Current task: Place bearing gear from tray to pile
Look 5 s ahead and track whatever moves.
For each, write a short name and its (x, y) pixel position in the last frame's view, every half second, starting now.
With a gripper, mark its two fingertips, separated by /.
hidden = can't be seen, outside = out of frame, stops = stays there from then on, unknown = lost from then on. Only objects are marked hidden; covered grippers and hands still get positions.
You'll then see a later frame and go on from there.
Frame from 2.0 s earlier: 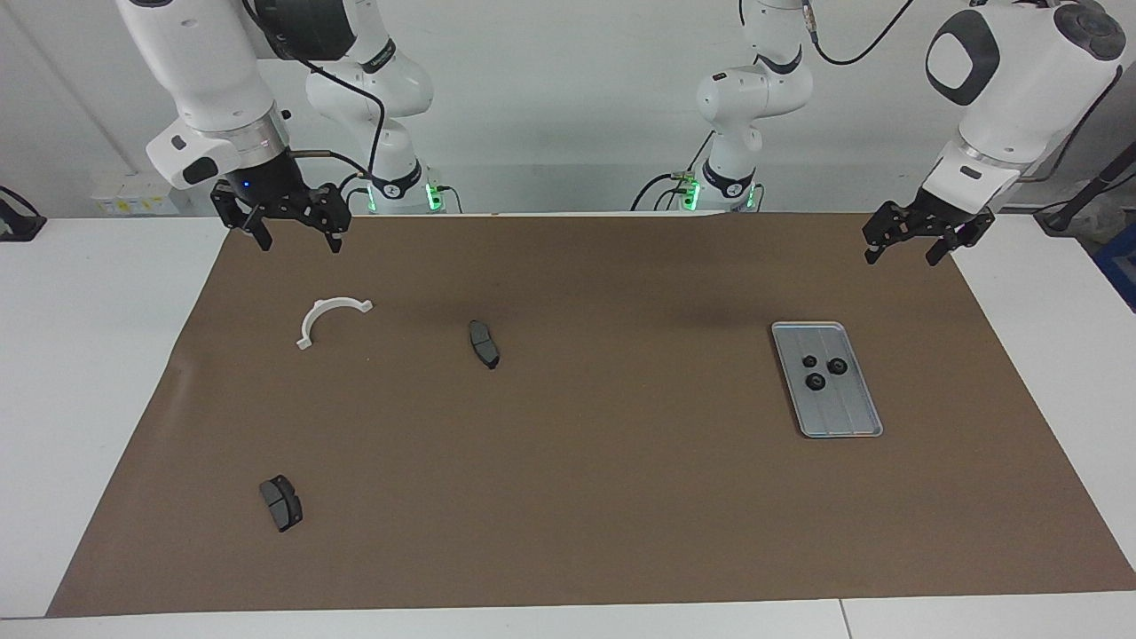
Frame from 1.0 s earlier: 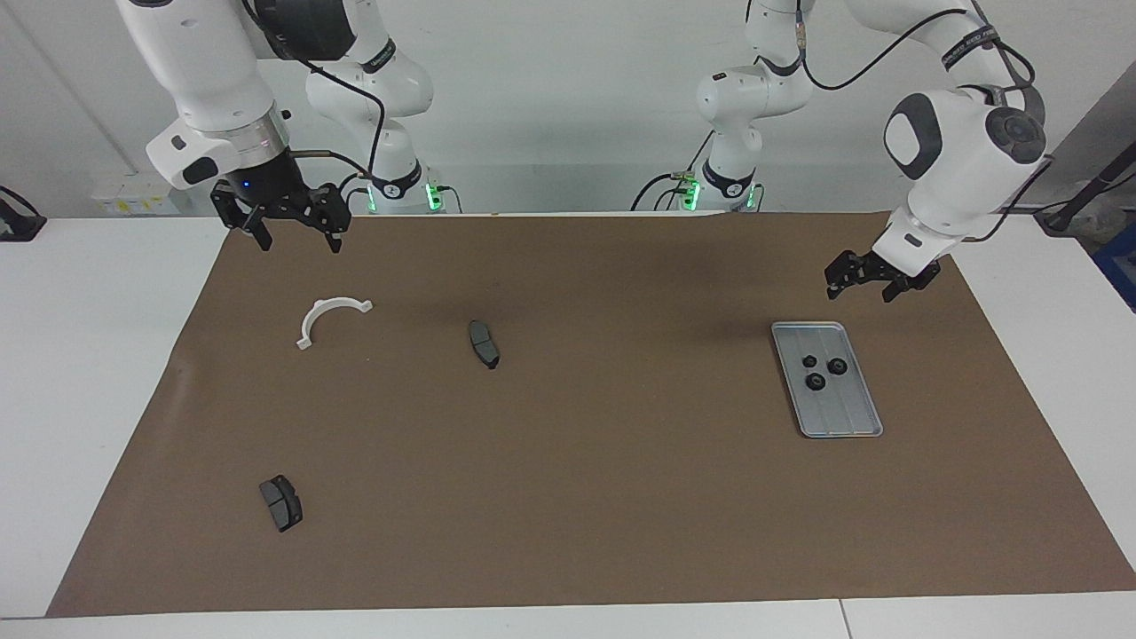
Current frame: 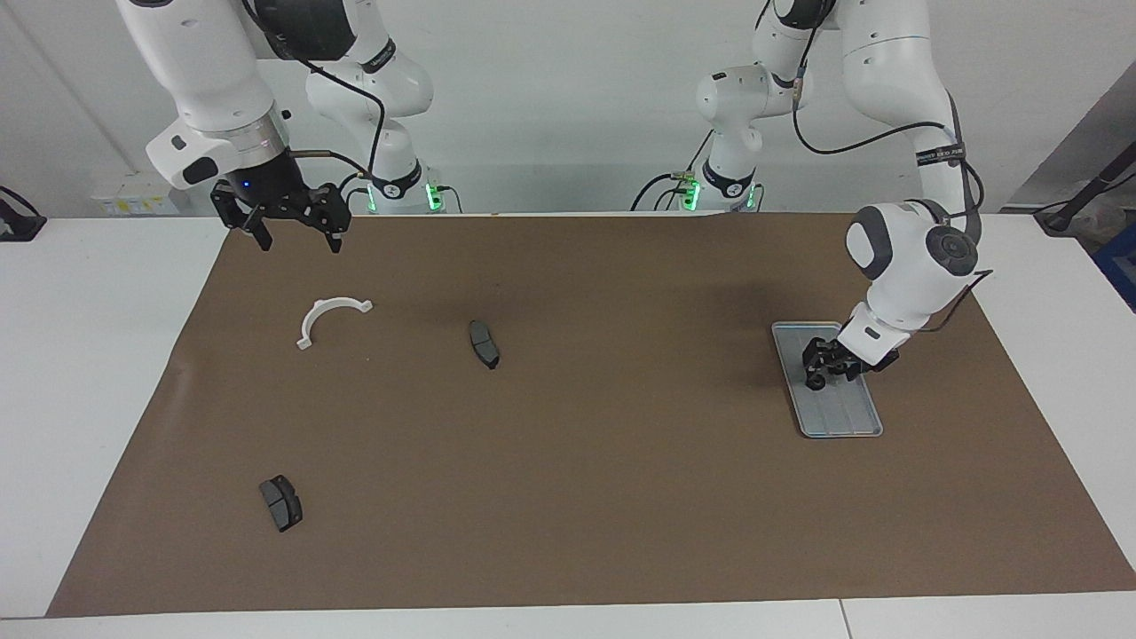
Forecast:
black bearing gear: (815, 382) (815, 382) (815, 382) (815, 382) (815, 382) (814, 382) (786, 384) (721, 380) (639, 372) (593, 370) (593, 376)
robot's left gripper: (814, 376)/(851, 378) (811, 383)/(845, 384) (810, 384)/(840, 385) (807, 383)/(833, 385) (812, 384)/(830, 385) (813, 385)/(831, 386) (802, 389)/(821, 389) (717, 384)/(735, 381) (628, 377)/(644, 372) (587, 374)/(604, 368) (600, 377)/(641, 360)

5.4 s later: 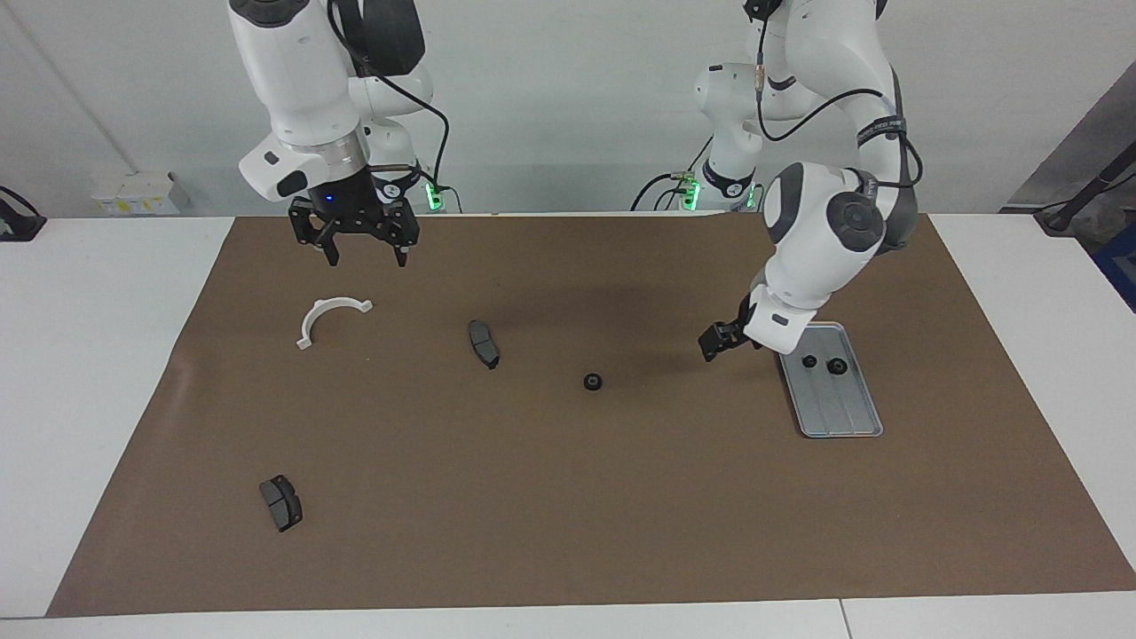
black bearing gear: (593, 382) (593, 382) (593, 382) (593, 382) (593, 382) (593, 382) (593, 382) (585, 387) (529, 394) (437, 394) (368, 397)
small black bearing gear: (809, 360) (809, 360) (809, 360) (809, 360) (809, 360) (809, 360) (811, 364) (799, 366) (741, 366) (637, 366) (579, 360)
robot's left gripper: (708, 359)/(752, 347) (780, 351)/(825, 349) (792, 357)/(836, 356) (793, 361)/(829, 360) (797, 363)/(821, 363) (801, 363)/(814, 363) (804, 365)/(816, 365) (811, 370)/(823, 369) (744, 369)/(755, 366) (642, 370)/(652, 366) (564, 355)/(575, 351)
robot's right gripper: (336, 261)/(399, 262) (428, 310)/(485, 311) (507, 346)/(560, 348) (554, 380)/(603, 384) (565, 385)/(610, 387) (572, 385)/(609, 386) (579, 385)/(606, 385) (585, 385)/(603, 386) (528, 398)/(546, 400) (426, 391)/(445, 392) (350, 399)/(369, 399)

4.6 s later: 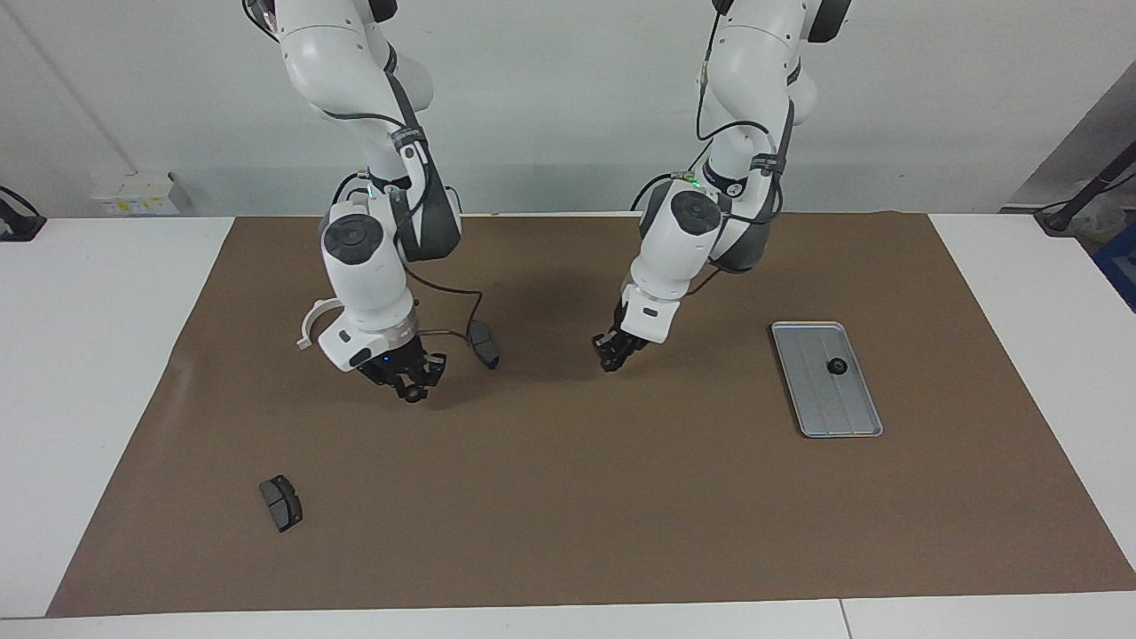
black bearing gear: (414, 394) (351, 398) (344, 399) (344, 399) (344, 399) (344, 399) (344, 399) (344, 399) (344, 399) hidden hidden
small black bearing gear: (609, 366) (568, 359) (570, 357) (570, 357) (570, 357) (570, 357) (570, 357) (570, 357) (565, 359) (504, 388) (425, 427)
robot's left gripper: (610, 370)/(620, 367) (557, 353)/(574, 347) (583, 363)/(616, 341) (711, 345)/(750, 331) (788, 340)/(833, 337) (809, 357)/(853, 356) (824, 369)/(867, 366) (827, 371)/(861, 369) (828, 372)/(856, 371) stops
robot's right gripper: (405, 394)/(424, 394) (340, 397)/(359, 397) (330, 400)/(355, 400) (330, 393)/(381, 394) (442, 372)/(493, 374) (521, 364)/(569, 366) (552, 361)/(585, 362) (554, 357)/(583, 358) (563, 358)/(574, 359) (497, 393)/(509, 394) (408, 430)/(421, 431)

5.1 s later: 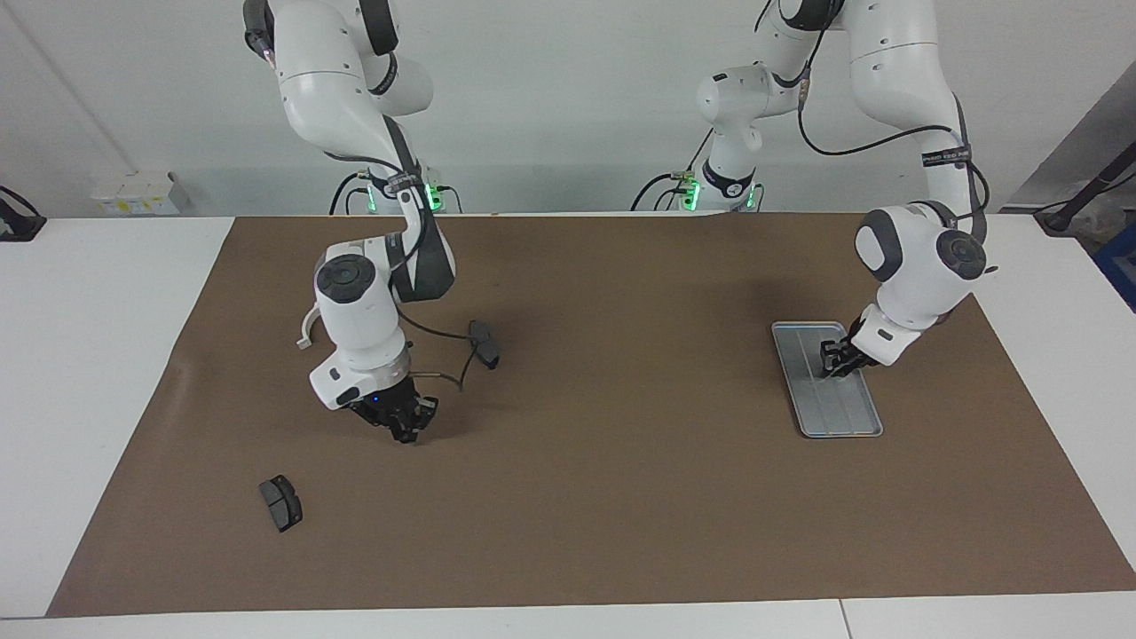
small black bearing gear: (405, 437) (384, 461) stops
black bearing gear: (834, 367) (782, 368) (677, 363) (596, 359) (577, 366) stops
robot's left gripper: (831, 374)/(847, 373) (787, 376)/(804, 373) (678, 367)/(693, 361) (577, 366)/(591, 361) (572, 370)/(586, 364) (589, 379)/(613, 366) (697, 356)/(723, 342) (798, 326)/(837, 316) (859, 319)/(910, 312) (879, 313)/(932, 307) (887, 305)/(945, 298)
robot's right gripper: (396, 438)/(409, 439) (375, 464)/(389, 466) (355, 461)/(407, 466) (351, 414)/(405, 418) (356, 365)/(411, 369) (416, 353)/(470, 354) (496, 348)/(548, 349) (552, 365)/(600, 364) (559, 374)/(600, 373) (565, 375)/(593, 375) (574, 373)/(591, 373)

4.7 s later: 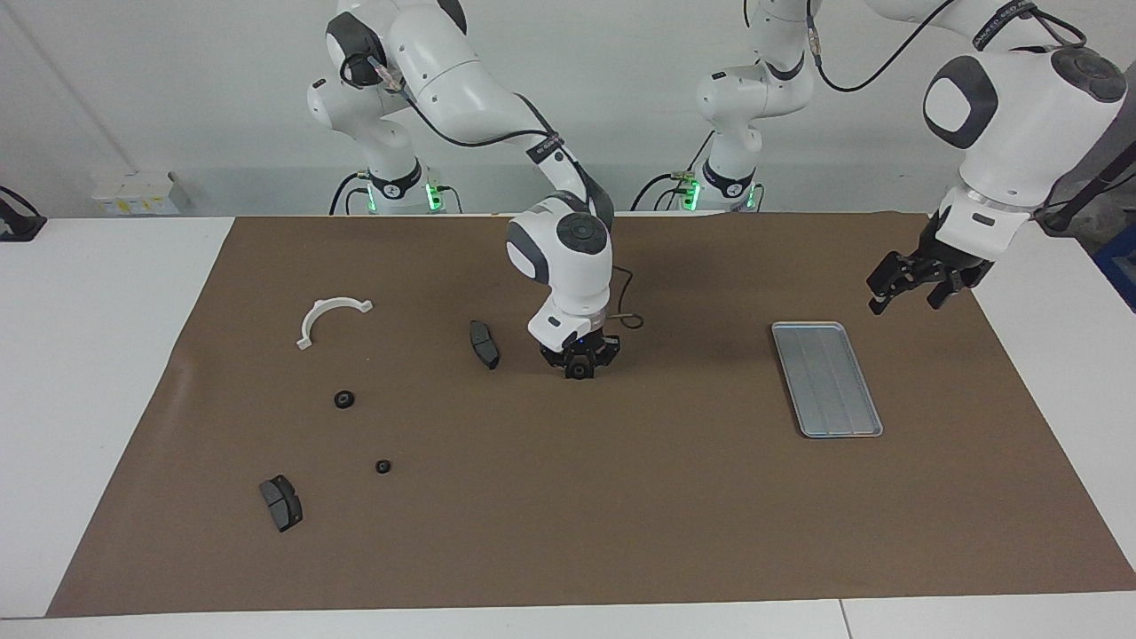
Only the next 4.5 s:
black bearing gear: (579, 371) (577, 369) (481, 369) (408, 376) stops
robot's left gripper: (882, 308)/(937, 302) (885, 305)/(943, 298) (875, 294)/(934, 288) (846, 293)/(907, 291) (833, 285)/(892, 283) (838, 285)/(892, 281) (854, 284)/(909, 277) (853, 283)/(909, 276) (856, 279)/(912, 272) (864, 278)/(920, 270)
robot's right gripper: (568, 376)/(590, 375) (565, 374)/(583, 375) (465, 373)/(484, 375) (398, 380)/(416, 380) (372, 378)/(420, 378) (319, 353)/(377, 357) (272, 279)/(336, 286) (244, 241)/(308, 249) (252, 235)/(316, 242) (254, 235)/(319, 242)

